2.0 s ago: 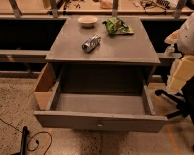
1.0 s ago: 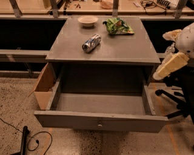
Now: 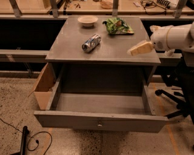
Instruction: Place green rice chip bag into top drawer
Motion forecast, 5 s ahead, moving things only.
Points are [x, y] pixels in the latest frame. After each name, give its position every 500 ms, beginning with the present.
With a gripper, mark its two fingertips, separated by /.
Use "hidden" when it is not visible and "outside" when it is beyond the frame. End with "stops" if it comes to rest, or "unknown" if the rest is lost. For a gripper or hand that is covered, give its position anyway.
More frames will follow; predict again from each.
green rice chip bag: [118, 26] [118, 26] [118, 26] [118, 26] [118, 26] [118, 26] [118, 26] [117, 26] [117, 26] [123, 26] [131, 28]
robot gripper: [129, 53]/[151, 28] [126, 45]/[152, 24] [126, 44]/[153, 24] [119, 36]/[146, 19] [112, 29]/[138, 14] [107, 25]/[132, 12] [103, 28]/[127, 14] [103, 29]/[120, 17] [105, 27]/[113, 21] [114, 24]/[121, 19] [124, 25]/[130, 21]

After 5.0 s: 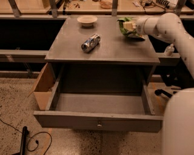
green rice chip bag: [131, 28] [137, 37] [139, 39] [137, 41] [134, 50] [129, 67] [124, 84] [115, 91] [108, 93] [103, 94] [101, 101]
robot gripper: [124, 25]/[130, 21] [131, 35]/[137, 30] [134, 38]/[140, 32] [134, 40]/[140, 34] [132, 48]/[138, 41] [127, 64]/[133, 58] [123, 80]/[129, 74] [113, 89]/[119, 82] [105, 91]/[111, 84] [99, 91]/[106, 83] [94, 94]/[114, 77]

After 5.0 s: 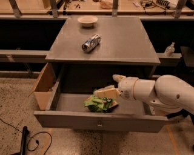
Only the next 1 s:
robot gripper: [94, 94]/[114, 77] [102, 85]/[131, 67] [118, 70]/[151, 54]

